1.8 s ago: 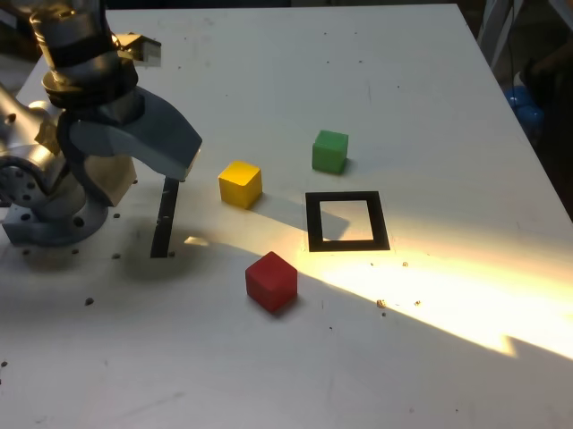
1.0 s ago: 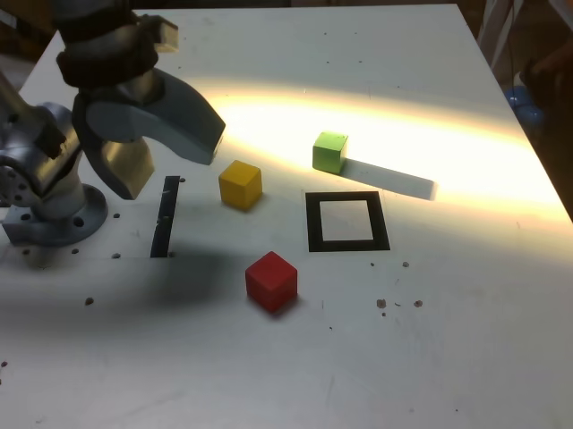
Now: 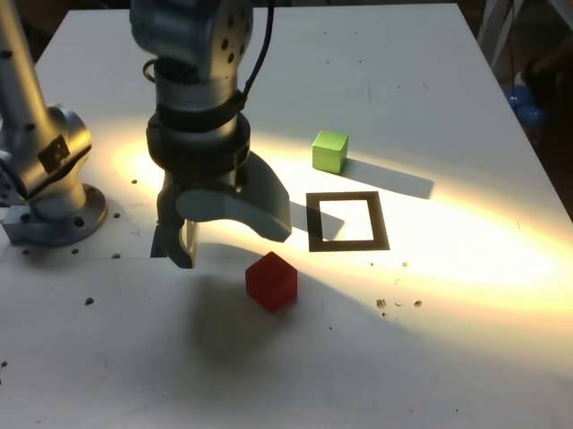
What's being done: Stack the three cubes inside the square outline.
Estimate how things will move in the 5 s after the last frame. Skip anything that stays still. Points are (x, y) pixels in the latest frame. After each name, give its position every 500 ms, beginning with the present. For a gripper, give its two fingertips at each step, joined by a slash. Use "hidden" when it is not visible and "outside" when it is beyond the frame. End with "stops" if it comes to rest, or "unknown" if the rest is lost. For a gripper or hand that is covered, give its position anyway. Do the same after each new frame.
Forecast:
red cube: (271, 282) (271, 282) (271, 282) (272, 282) (274, 282) (275, 281) (302, 234) (329, 191) (331, 209) (341, 211) (351, 209)
gripper: (286, 250)/(195, 249) (298, 260)/(212, 262) (306, 282)/(230, 283) (317, 286)/(246, 289) (304, 288)/(253, 292) (291, 289)/(254, 292) (332, 254)/(293, 254) (352, 202)/(316, 198) (357, 219)/(322, 212) (382, 223)/(330, 212) (405, 215)/(330, 201)

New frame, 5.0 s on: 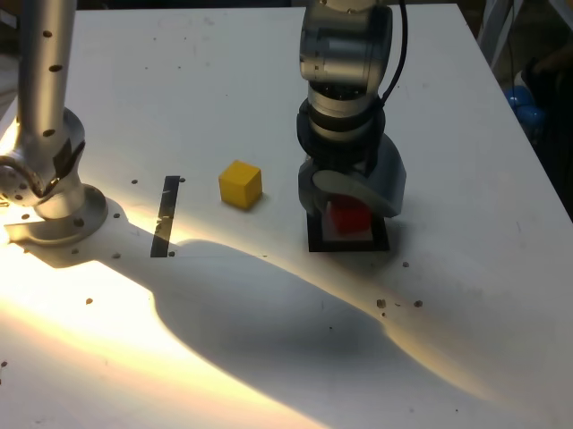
yellow cube: (240, 184) (240, 184) (240, 184) (240, 184) (240, 184) (241, 186) (255, 165) (327, 142) (337, 157) (348, 172) (351, 179)
gripper: (405, 215)/(330, 201) (356, 183)/(278, 158) (277, 168)/(208, 136) (271, 196)/(216, 166) (263, 203)/(222, 180) (255, 195)/(232, 183) (268, 171)/(251, 163) (337, 148)/(315, 145) (352, 169)/(331, 166) (354, 177)/(335, 174) (356, 182)/(336, 180)

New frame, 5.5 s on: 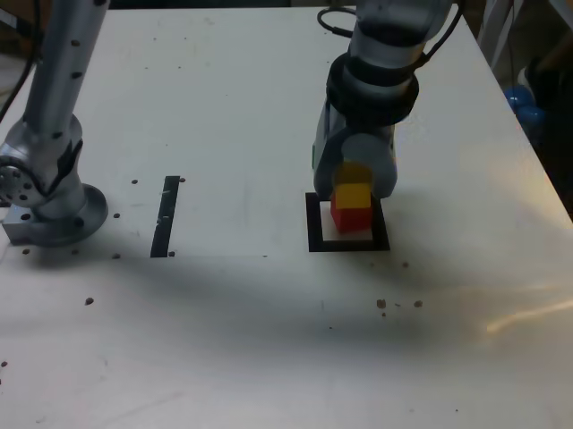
green cube: (330, 152) (330, 152) (330, 152) (330, 152) (330, 152) (332, 141) (334, 130) (336, 119) (341, 123) (337, 143) (342, 152)
gripper: (366, 190)/(339, 186) (403, 184)/(330, 172) (384, 145)/(308, 132) (357, 135)/(292, 119) (358, 162)/(305, 144) (339, 160)/(314, 152) (335, 164)/(321, 160) (342, 128)/(327, 123) (351, 139)/(334, 134) (342, 159)/(324, 154) (353, 165)/(332, 159)

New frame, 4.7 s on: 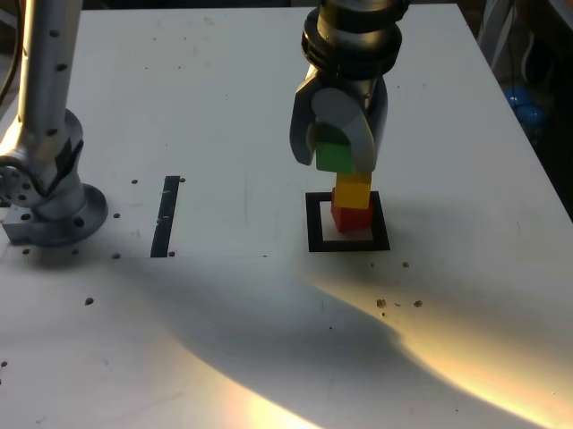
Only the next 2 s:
green cube: (336, 148) (347, 154) (350, 158) stops
gripper: (342, 161)/(324, 156) (359, 169)/(335, 162) (394, 181)/(334, 163) (411, 183)/(328, 158) (291, 154)/(207, 127)

